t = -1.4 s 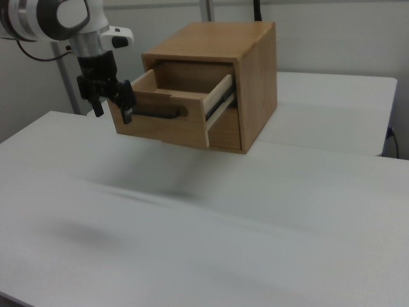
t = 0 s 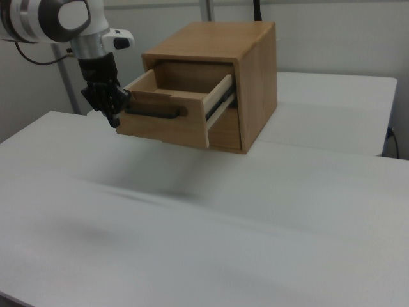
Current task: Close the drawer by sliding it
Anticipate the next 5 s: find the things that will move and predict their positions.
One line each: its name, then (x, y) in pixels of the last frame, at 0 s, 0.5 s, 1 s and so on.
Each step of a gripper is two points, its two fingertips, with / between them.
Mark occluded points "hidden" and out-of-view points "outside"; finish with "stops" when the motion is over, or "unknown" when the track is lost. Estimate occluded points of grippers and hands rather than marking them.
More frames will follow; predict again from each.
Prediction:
wooden drawer with black handle: (174, 104) (174, 104) (175, 103) (180, 97) (190, 87) (200, 77) (201, 75) (201, 75) (201, 75) (203, 74) (205, 72)
black robot gripper: (113, 127)/(116, 127) (124, 137)/(127, 138) (138, 139)/(141, 140) (153, 133)/(156, 133) (167, 116)/(170, 116) (181, 99)/(184, 100) (178, 107)/(182, 108) (177, 110)/(180, 111) (181, 101)/(184, 102) (184, 95)/(188, 96) (186, 94)/(189, 95)

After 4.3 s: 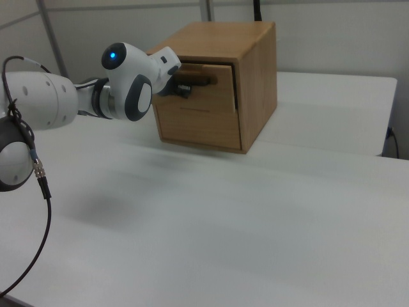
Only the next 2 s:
black robot gripper: (183, 97)/(186, 97) (186, 94)/(189, 94) (176, 102)/(179, 103) (157, 118)/(161, 119) (146, 129)/(149, 129)

